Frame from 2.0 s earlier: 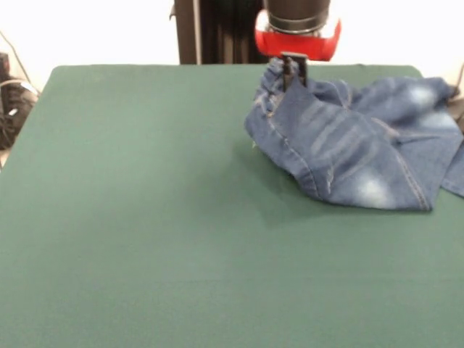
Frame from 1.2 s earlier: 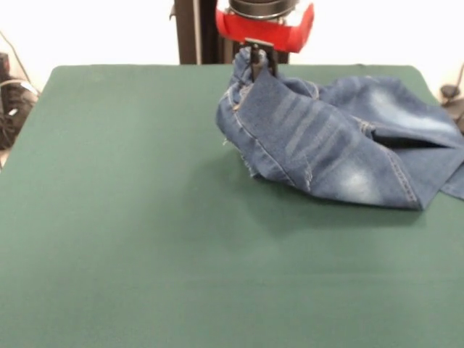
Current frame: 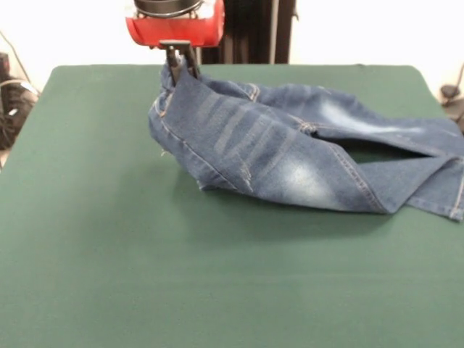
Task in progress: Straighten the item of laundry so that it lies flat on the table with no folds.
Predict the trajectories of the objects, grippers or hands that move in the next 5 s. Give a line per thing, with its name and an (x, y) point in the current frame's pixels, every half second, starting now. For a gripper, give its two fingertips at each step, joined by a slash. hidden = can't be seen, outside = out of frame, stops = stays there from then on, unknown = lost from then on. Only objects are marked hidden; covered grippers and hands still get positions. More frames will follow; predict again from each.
blue jeans: (304, 143) (303, 144) (302, 144) (273, 138) (226, 131) (226, 132) (225, 138) (225, 139) (226, 140) (226, 141) (220, 147)
gripper: (190, 87)/(190, 87) (191, 86)/(191, 86) (191, 87)/(191, 87) (153, 67)/(153, 67) (99, 41)/(99, 41) (104, 47)/(104, 47) (116, 58)/(116, 58) (137, 61)/(128, 61) (158, 62)/(130, 61) (179, 45)/(150, 45) outside

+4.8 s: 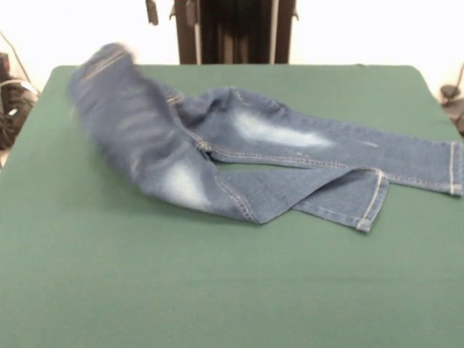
blue jeans: (223, 142) (217, 152) stops
gripper: (193, 21)/(163, 20) outside (238, 14)/(210, 12) (273, 50)/(247, 50) (272, 89)/(247, 89) (284, 116)/(258, 114) (296, 111)/(268, 107) (278, 99)/(278, 99) (265, 97)/(265, 97) (274, 95)/(274, 95) (271, 106)/(271, 106)

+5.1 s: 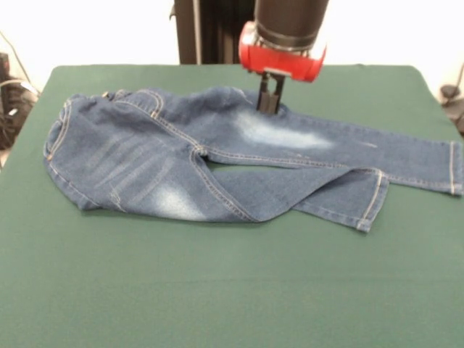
gripper: (269, 109)/(269, 109) (266, 146)/(266, 146) (272, 163)/(272, 163) (288, 173)/(288, 173) (296, 179)/(296, 179) (289, 189)/(289, 189) (292, 191)/(292, 191) (298, 192)/(298, 192) (299, 196)/(299, 196) (308, 200)/(308, 200) (321, 205)/(292, 196)

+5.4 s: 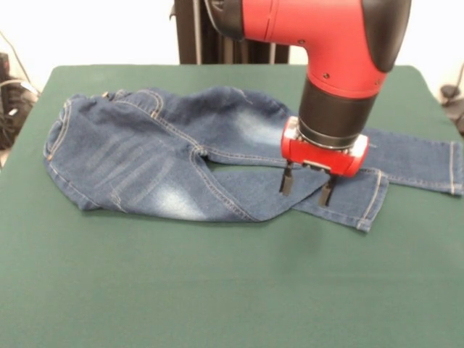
gripper: (318, 205)/(290, 196) (301, 194)/(274, 184) (289, 169)/(264, 158) (296, 171)/(271, 160) (323, 168)/(298, 156) (348, 167)/(324, 153) (332, 168)/(309, 154) (324, 161)/(303, 145) (328, 168)/(307, 153) (345, 166)/(323, 151) (371, 138)/(347, 123)

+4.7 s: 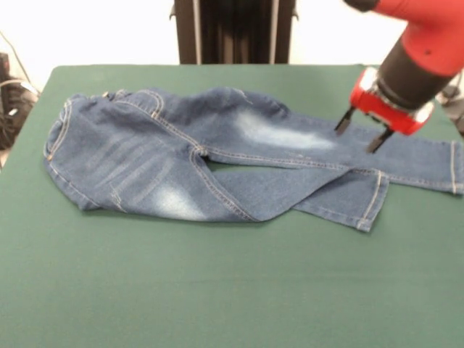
gripper: (363, 151)/(341, 136) (361, 137)/(336, 121) (323, 157)/(299, 141) (315, 161)/(292, 145) (324, 160)/(299, 143) (331, 162)/(305, 145) (337, 164)/(311, 147) (345, 167)/(319, 151) (354, 178)/(327, 162) (344, 190)/(319, 175) (333, 190)/(310, 176)

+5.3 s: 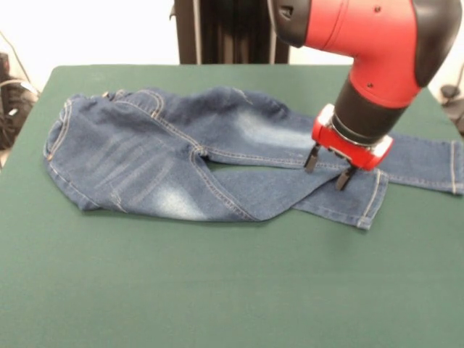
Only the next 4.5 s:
blue jeans: (216, 154) (216, 154) (217, 153) (217, 152) (221, 144) (231, 125) (232, 123) (234, 128) (235, 132) (234, 140)
gripper: (332, 188)/(309, 173) (331, 186)/(308, 171) (318, 170)/(318, 170) (316, 163)/(316, 163) (320, 121)/(320, 121) (339, 13)/(339, 13) outside (330, 23)/(330, 23) (342, 42)/(342, 42) (329, 77)/(329, 77)

